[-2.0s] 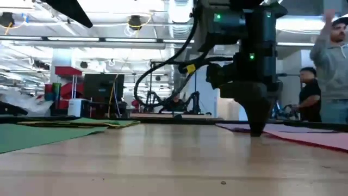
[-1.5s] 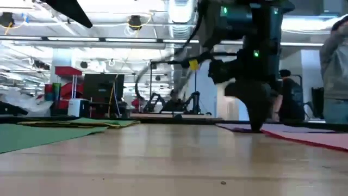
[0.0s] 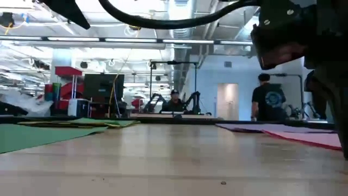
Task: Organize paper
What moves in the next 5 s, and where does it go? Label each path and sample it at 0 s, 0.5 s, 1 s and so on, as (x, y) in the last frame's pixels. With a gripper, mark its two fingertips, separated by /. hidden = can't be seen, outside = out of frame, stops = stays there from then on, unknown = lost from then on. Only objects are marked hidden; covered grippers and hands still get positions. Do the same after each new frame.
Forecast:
robot's left gripper: (88, 27)/(88, 27) (88, 27)/(88, 27) (88, 27)/(88, 27) (78, 36)/(77, 36) (110, 91)/(108, 96) (106, 97)/(106, 101) (114, 100)/(114, 101) (110, 112)/(109, 114) (114, 107)/(114, 109) (115, 108)/(114, 110) (116, 122)/(115, 126)
robot's right gripper: outside outside outside outside (232, 111)/(232, 111) (248, 102)/(246, 100) (204, 92)/(204, 92) (184, 84)/(184, 84) (191, 98)/(191, 98) (196, 111)/(196, 111) (196, 110)/(196, 110)

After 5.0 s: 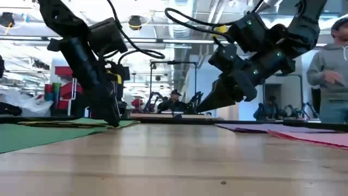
green paper sheet: (84, 122) (71, 124) (53, 126) (36, 129) (29, 132) (28, 125) (33, 112) (52, 109) (48, 137) stops
green paper stack: (37, 136) (37, 136) (37, 136) (37, 136) (41, 139) (51, 144) (57, 146) stops
robot's left gripper: (116, 122)/(115, 126) (110, 125)/(110, 125) (100, 103)/(100, 103) outside outside outside (56, 70)/(56, 70) (80, 73)/(80, 71) (56, 106)/(53, 102) (39, 100)/(39, 100) (41, 107)/(41, 107)

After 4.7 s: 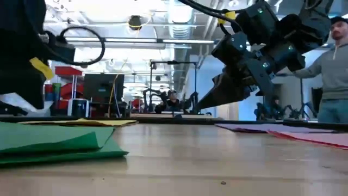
green paper sheet: (48, 137) (48, 137) (48, 137) (48, 138) (49, 139) (50, 140) (51, 141) (52, 141) (52, 141) (53, 141) (58, 143)
robot's left gripper: (39, 106)/(39, 106) (38, 112)/(38, 112) (30, 121)/(30, 121) (29, 123)/(29, 123) (25, 125)/(25, 125) (25, 118)/(25, 118) (14, 126)/(14, 126) (9, 115)/(9, 115) (16, 111)/(16, 111) (2, 121)/(2, 121) outside

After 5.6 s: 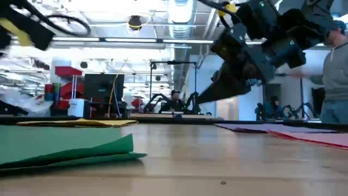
green paper sheet: (60, 144) (60, 144) (60, 144) (59, 144) (58, 143) (58, 143) (58, 143) (58, 143) (58, 143) (59, 145) (45, 147)
green paper stack: (64, 149) (64, 149) (64, 149) (63, 149) (62, 148) (62, 148) (62, 148) (62, 148) (62, 148) (64, 150) (47, 154)
robot's left gripper: outside outside outside outside outside outside (41, 98)/(41, 98) (29, 125)/(29, 125) outside outside outside
robot's right gripper: (195, 102)/(195, 102) (164, 90)/(164, 90) (122, 132)/(122, 132) (107, 133)/(107, 133) (136, 118)/(136, 118) (164, 103)/(164, 103) (200, 106)/(200, 106) (208, 100)/(208, 100) (215, 95)/(215, 95) (210, 95)/(210, 95) (205, 95)/(205, 95)

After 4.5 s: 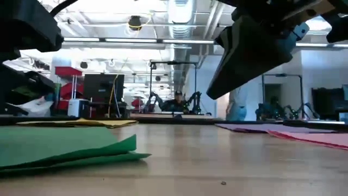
green paper sheet: (59, 145) (45, 147) (33, 143) (28, 141) (27, 140) (26, 138) (25, 135) stops
green paper stack: (64, 150) (47, 154) (35, 147) (30, 144) (29, 144) (29, 141) (28, 137) (27, 134) stops
robot's left gripper: outside outside outside outside (14, 109)/(14, 109) (9, 178)/(9, 178) outside outside outside (38, 67)/(38, 67) (80, 60)/(80, 60)
robot's right gripper: (210, 95)/(210, 95) (205, 95)/(205, 95) (213, 93)/(213, 93) (213, 93)/(213, 93) (214, 93)/(214, 93) (233, 88)/(233, 88) (229, 87)/(229, 87) (230, 87)/(230, 87) (235, 89)/(235, 89) (230, 97)/(230, 97) (176, 118)/(176, 118)

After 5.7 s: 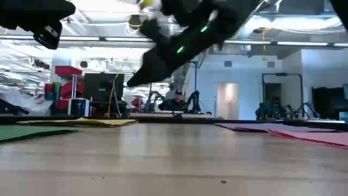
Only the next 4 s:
yellow paper sheet: (83, 122) (83, 122) (83, 121) (80, 121) (79, 117) (104, 116) (140, 124) (157, 139) (162, 158)
robot's left gripper: (69, 8)/(69, 8) (67, 1)/(67, 1) (68, 3)/(68, 3) (67, 4)/(67, 4) (67, 7)/(67, 7) (67, 6)/(67, 6) (70, 4)/(70, 4) (69, 1)/(69, 1) (68, 0)/(68, 0)
robot's right gripper: (125, 84)/(127, 83) (98, 121)/(100, 118) (97, 121)/(101, 118) (93, 119)/(94, 119) (95, 114)/(96, 113) (118, 105)/(118, 105) (159, 118)/(159, 118) (236, 122)/(236, 122) outside/(319, 100)

